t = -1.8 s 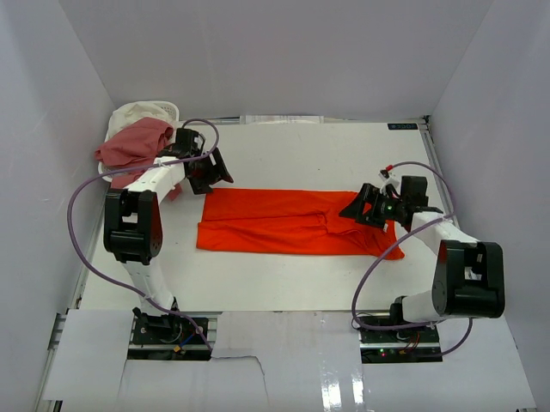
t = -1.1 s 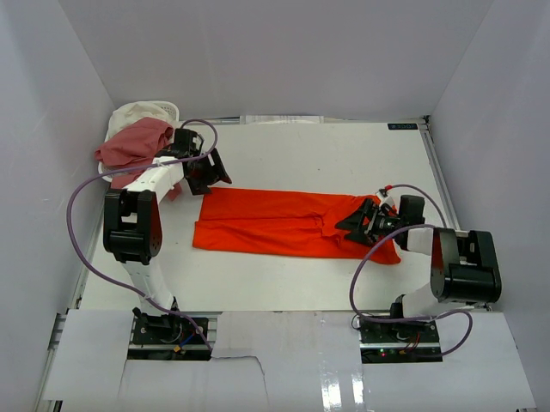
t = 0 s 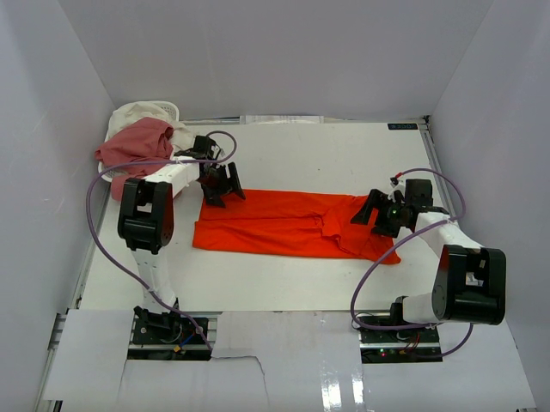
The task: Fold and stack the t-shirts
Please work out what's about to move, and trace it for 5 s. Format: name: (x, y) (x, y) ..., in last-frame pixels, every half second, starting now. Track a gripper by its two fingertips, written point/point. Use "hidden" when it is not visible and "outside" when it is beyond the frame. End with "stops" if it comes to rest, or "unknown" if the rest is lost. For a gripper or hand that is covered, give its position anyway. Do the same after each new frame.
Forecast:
red t-shirt: (296, 225) (295, 222) (295, 219) (295, 216) (294, 212) (299, 211) (300, 215) stops
robot's left gripper: (226, 206)/(245, 198) (225, 205)/(244, 198) (222, 205)/(241, 197) (219, 221)/(238, 210) (239, 247)/(257, 236) (258, 271)/(276, 261) (269, 278)/(291, 270) (279, 185)/(300, 177) (293, 165)/(310, 160) (289, 158)/(300, 152) (301, 148)/(301, 148)
robot's right gripper: (352, 221)/(371, 230) (358, 226)/(358, 226) (364, 243)/(364, 243) (364, 212)/(364, 212) (355, 174)/(355, 174) (342, 153)/(342, 153) (335, 150)/(339, 153) (347, 165)/(351, 166) (326, 231)/(331, 231) (311, 269)/(311, 269) (302, 278)/(302, 278)

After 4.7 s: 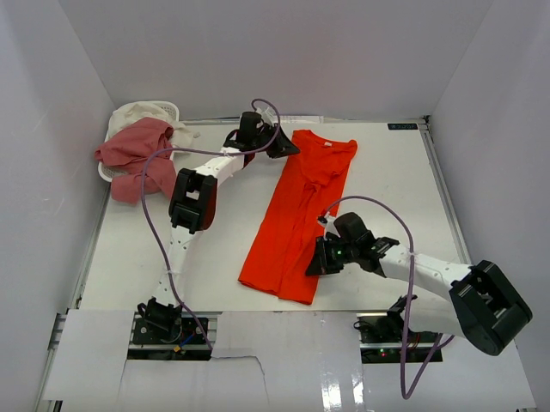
red t-shirt: (299, 217) (298, 217) (297, 216) (296, 215) (283, 210) (280, 209) stops
robot's left gripper: (298, 151)/(299, 151) (302, 153)/(302, 153) (300, 159)/(300, 159) (293, 157)/(293, 157) (263, 155)/(263, 155) (261, 154)/(261, 154) (263, 154)/(266, 151) (283, 143)/(288, 140) (288, 160)/(293, 158) stops
robot's right gripper: (306, 273)/(306, 273) (302, 284)/(302, 284) (311, 286)/(311, 286) (311, 286)/(311, 286) (301, 286)/(301, 286) (301, 287)/(304, 286) (281, 271)/(290, 269) (287, 278)/(297, 276) (288, 278)/(295, 276) (291, 280)/(291, 280) (286, 287)/(286, 287)

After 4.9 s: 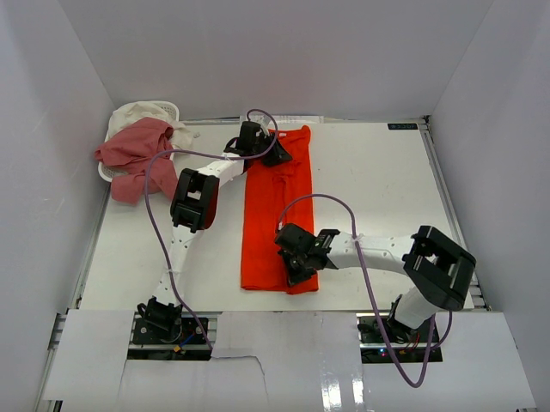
robot's left gripper: (288, 160)/(292, 159) (288, 160)/(292, 159) (279, 153)/(291, 147) (224, 172)/(245, 163) (217, 249)/(238, 239) (226, 263)/(244, 252) (234, 264)/(249, 254) (237, 271)/(250, 263) (240, 277)/(242, 276) (244, 277)/(244, 277) (245, 278)/(245, 278)
robot's right gripper: (288, 284)/(288, 284) (280, 297)/(289, 293) (274, 275)/(298, 267) (300, 268)/(325, 265) (301, 284)/(318, 285) (297, 287)/(306, 288) (302, 289)/(304, 289) (304, 287)/(304, 287) (305, 287)/(305, 287) (303, 286)/(304, 286) (303, 280)/(303, 280)

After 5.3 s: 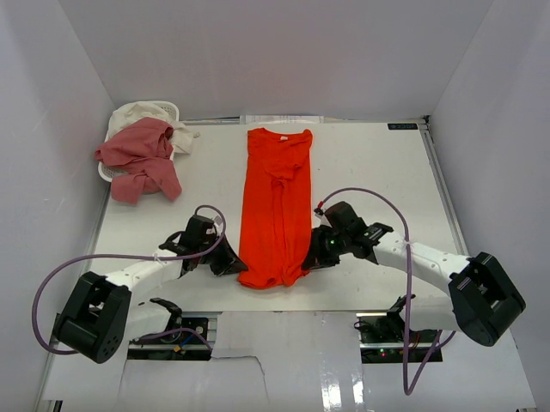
red t-shirt: (276, 209) (277, 198) (278, 191) (278, 187) (278, 184) stops
robot's left gripper: (247, 269)/(247, 269) (254, 238)/(254, 238) (252, 220)/(252, 220) (253, 205)/(253, 205) (253, 193)/(253, 193) (249, 190)/(249, 190) (253, 182)/(253, 182) (250, 182)/(250, 182) (241, 184)/(253, 170) (236, 168)/(245, 158) (262, 209)/(262, 209)
robot's right gripper: (303, 267)/(303, 267) (301, 244)/(301, 244) (299, 224)/(299, 224) (302, 210)/(302, 210) (301, 198)/(301, 198) (300, 190)/(300, 190) (303, 189)/(303, 189) (302, 185)/(302, 185) (299, 179)/(304, 179) (302, 184)/(302, 184) (274, 203)/(274, 203)

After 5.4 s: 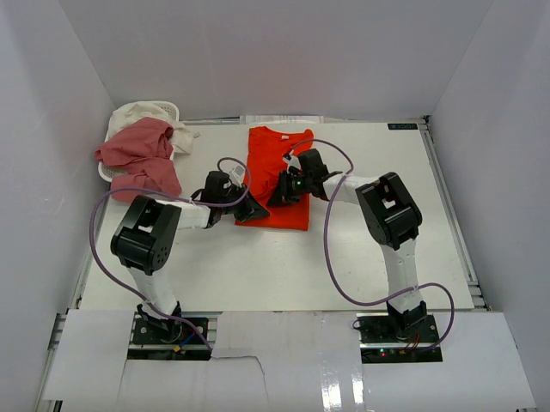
red t-shirt: (276, 180) (276, 180) (276, 180) (278, 184) (280, 196) (278, 205) (278, 206) (278, 206) (278, 206) (278, 209) (278, 213)
robot's left gripper: (269, 214)/(269, 214) (274, 222)/(274, 222) (274, 222)/(274, 222) (277, 224)/(277, 224) (283, 244)/(283, 244) (272, 254)/(282, 247) (253, 243)/(270, 234) (227, 257)/(242, 246) (231, 254)/(245, 243) (238, 253)/(242, 249) (245, 252)/(245, 252)
robot's right gripper: (267, 204)/(267, 204) (267, 202)/(267, 202) (265, 187)/(265, 187) (275, 141)/(276, 142) (304, 203)/(319, 204) (315, 259)/(330, 263) (306, 254)/(319, 260) (297, 252)/(308, 259) (304, 258)/(304, 258) stops

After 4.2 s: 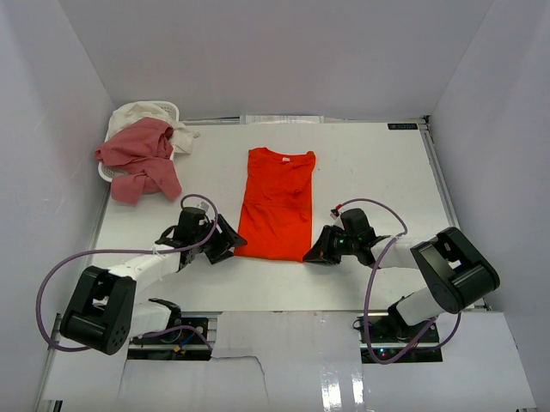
red t-shirt: (278, 206) (278, 210) (278, 214) (278, 218) (278, 222) (277, 219) (276, 211) (274, 202) (273, 194) (274, 189) (276, 183)
robot's left gripper: (232, 254)/(246, 243) (240, 254)/(243, 251) (245, 254)/(245, 254) (247, 270)/(247, 270) (245, 274)/(245, 274) (248, 254)/(248, 254) (243, 234)/(243, 234) (239, 206)/(239, 206) (245, 174)/(245, 174) (250, 168)/(250, 168) (252, 150)/(252, 150)
robot's right gripper: (304, 258)/(304, 258) (305, 258)/(305, 258) (307, 258)/(307, 258) (315, 269)/(315, 269) (315, 265)/(315, 265) (315, 261)/(315, 261) (309, 240)/(309, 240) (301, 215)/(301, 215) (304, 191)/(304, 191) (306, 173)/(306, 173) (307, 156)/(307, 157)

